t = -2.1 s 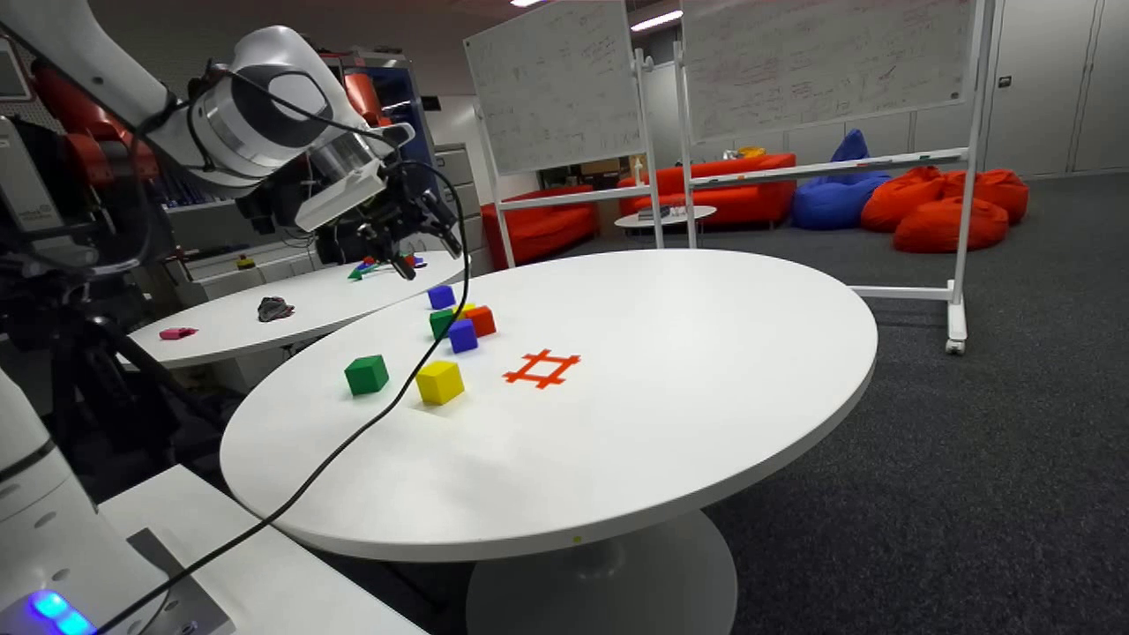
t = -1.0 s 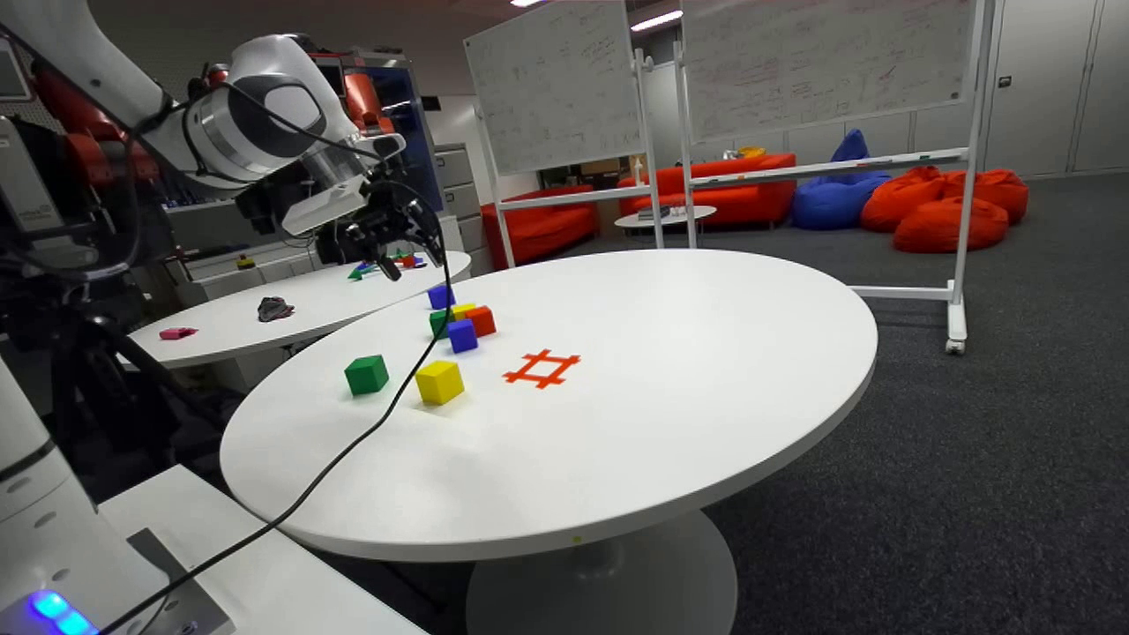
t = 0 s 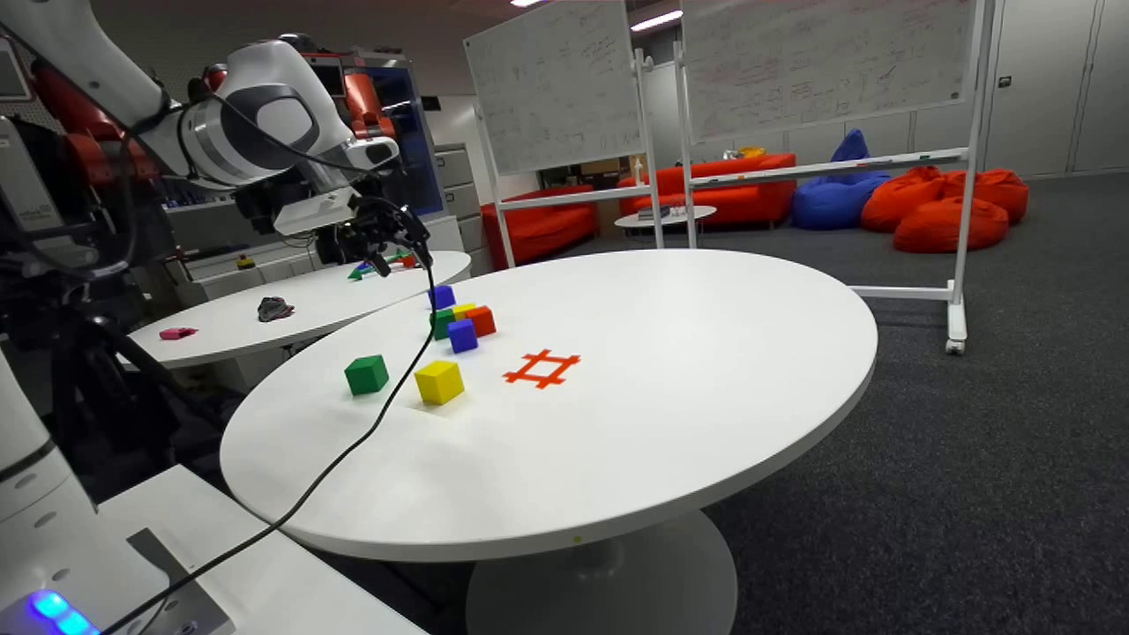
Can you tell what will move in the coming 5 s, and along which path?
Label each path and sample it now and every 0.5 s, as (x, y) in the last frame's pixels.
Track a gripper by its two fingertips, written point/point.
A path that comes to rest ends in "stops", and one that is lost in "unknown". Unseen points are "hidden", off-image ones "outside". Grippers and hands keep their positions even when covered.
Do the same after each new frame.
gripper: (430, 266)/(390, 273) (444, 276)/(410, 282) (460, 287)/(434, 291) (470, 291)/(446, 295) (472, 292)/(447, 296) (479, 301)/(458, 307) (477, 310)/(459, 318) (477, 311)/(457, 319) (473, 312)/(450, 324) stops

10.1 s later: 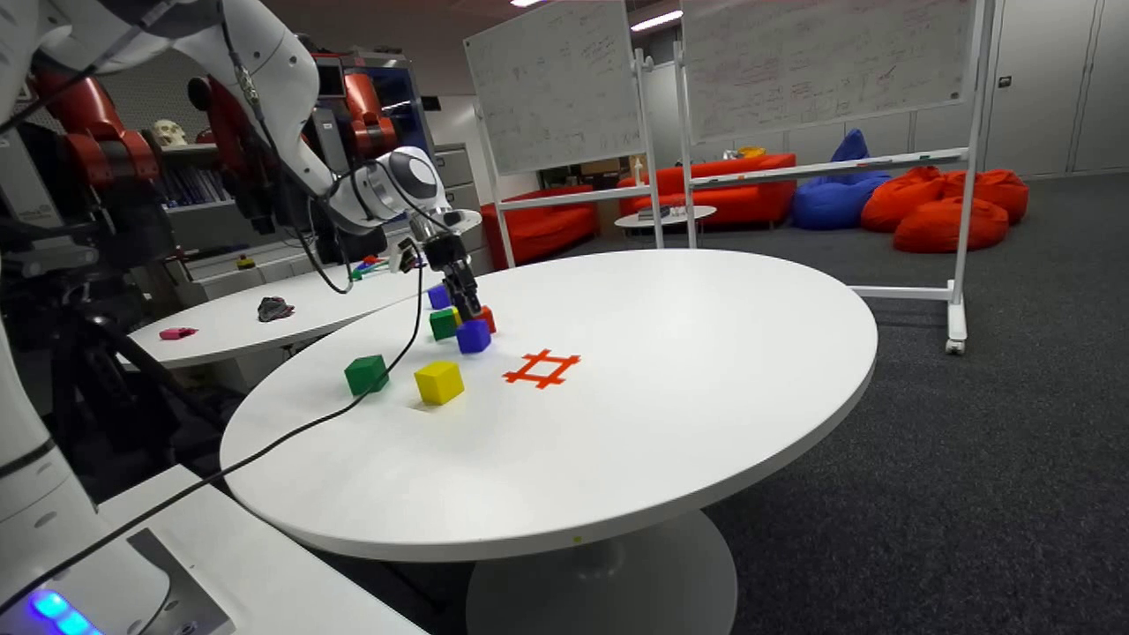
gripper: (479, 314)/(469, 321) (500, 303)/(496, 306) (498, 304)/(494, 308) (487, 310)/(480, 320) (487, 307)/(477, 320) (483, 303)/(465, 320) (475, 309)/(450, 330) (476, 309)/(451, 330) (489, 309)/(465, 328) (508, 305)/(486, 319) (507, 304)/(486, 319)

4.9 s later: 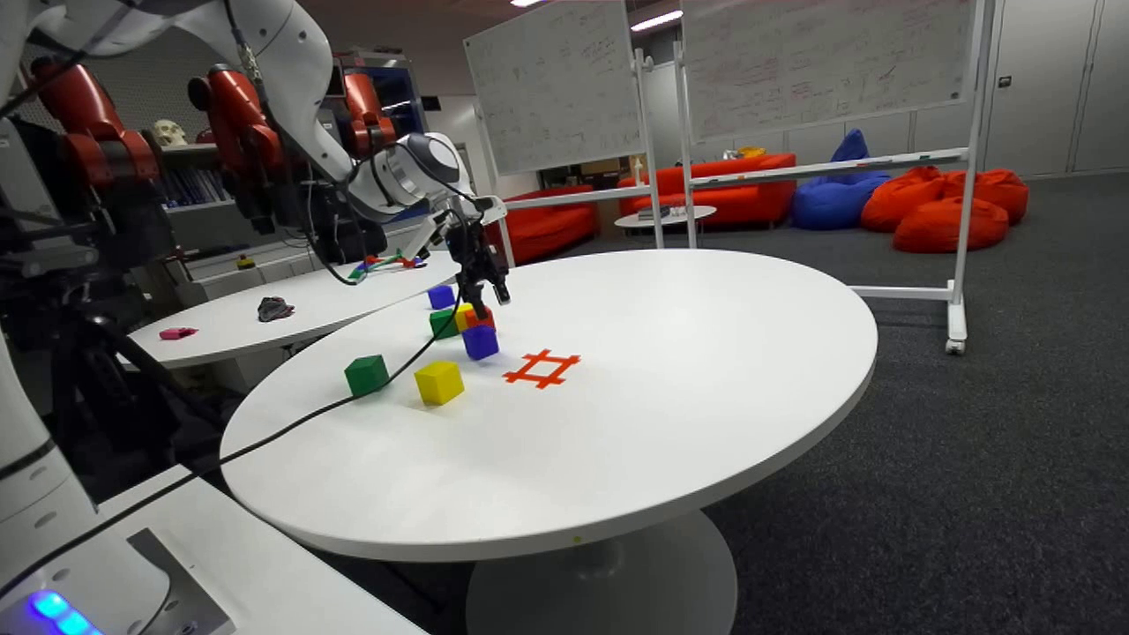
blue cube: (480, 342) (480, 342) (481, 340) (478, 338) (472, 337) (467, 337) (462, 337) (457, 337) (452, 338) (448, 337) (444, 334)
gripper: (507, 304)/(486, 319) (507, 305)/(485, 319) (499, 311)/(477, 327) (496, 312)/(474, 329) (485, 310)/(462, 327) (480, 309)/(455, 327) (479, 309)/(455, 327) (474, 308)/(445, 329) (472, 307)/(442, 328) stops

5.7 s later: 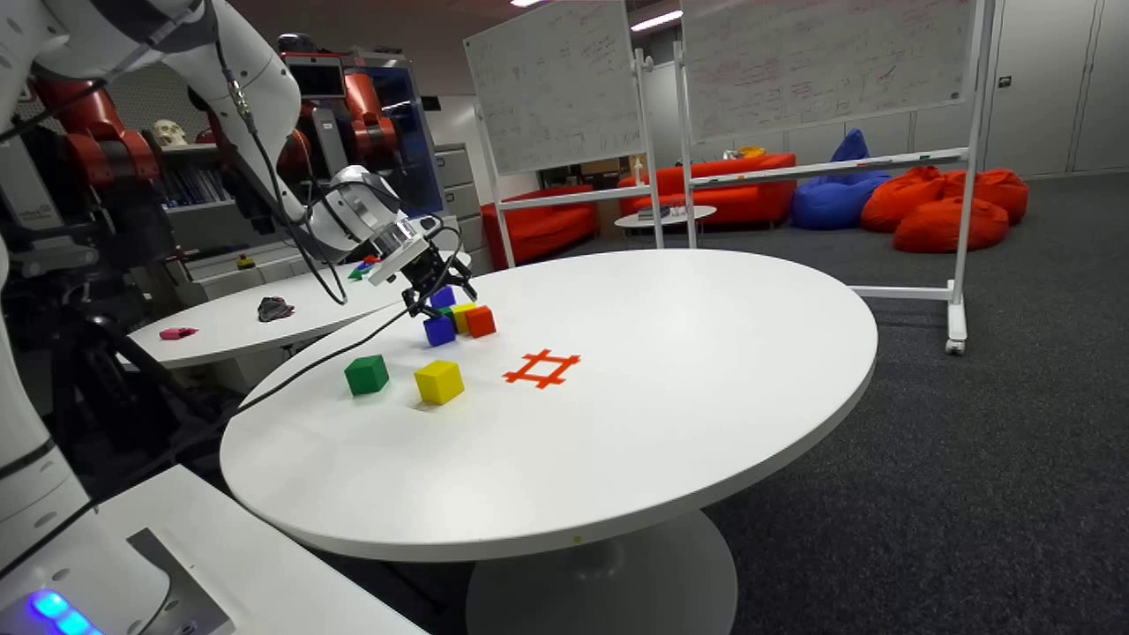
gripper: (475, 299)/(444, 321) (475, 299)/(444, 321) (468, 294)/(438, 315) (448, 276)/(420, 301) (444, 274)/(417, 300) (444, 274)/(417, 300) (443, 277)/(415, 302) (436, 275)/(409, 293) (427, 271)/(401, 278) (424, 275)/(398, 280) (395, 299)/(373, 299)

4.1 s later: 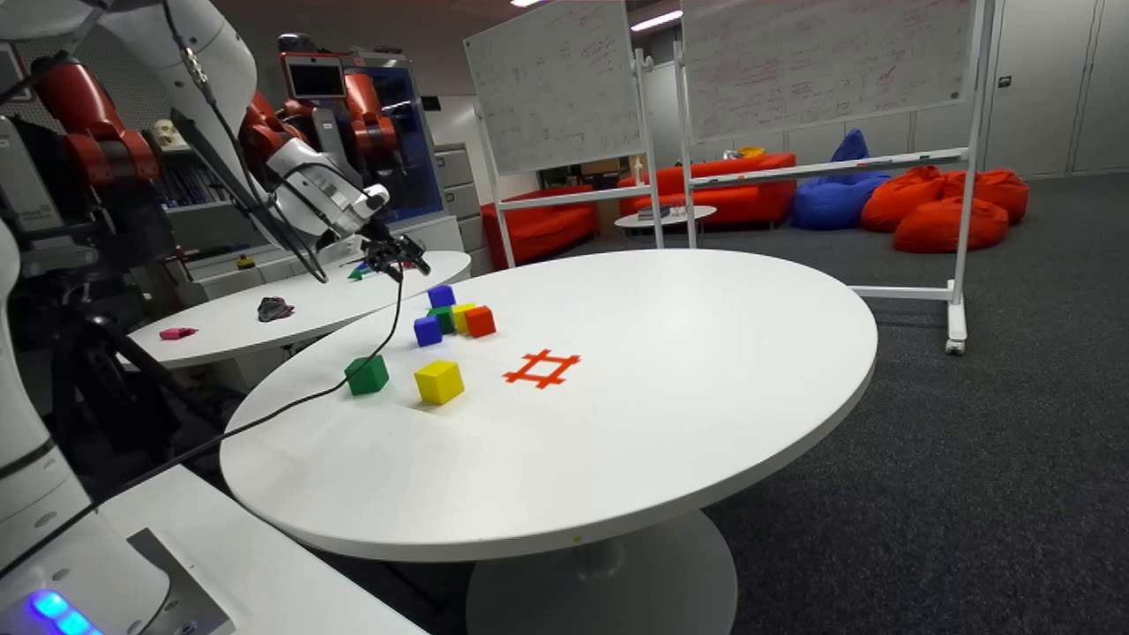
gripper: (427, 271)/(401, 278) (421, 277)/(396, 282) (392, 302)/(371, 300) (391, 303)/(369, 301) (387, 311)/(369, 307) (381, 315)/(365, 311) (383, 315)/(368, 311) (400, 308)/(386, 302) (418, 294)/(410, 281) stops

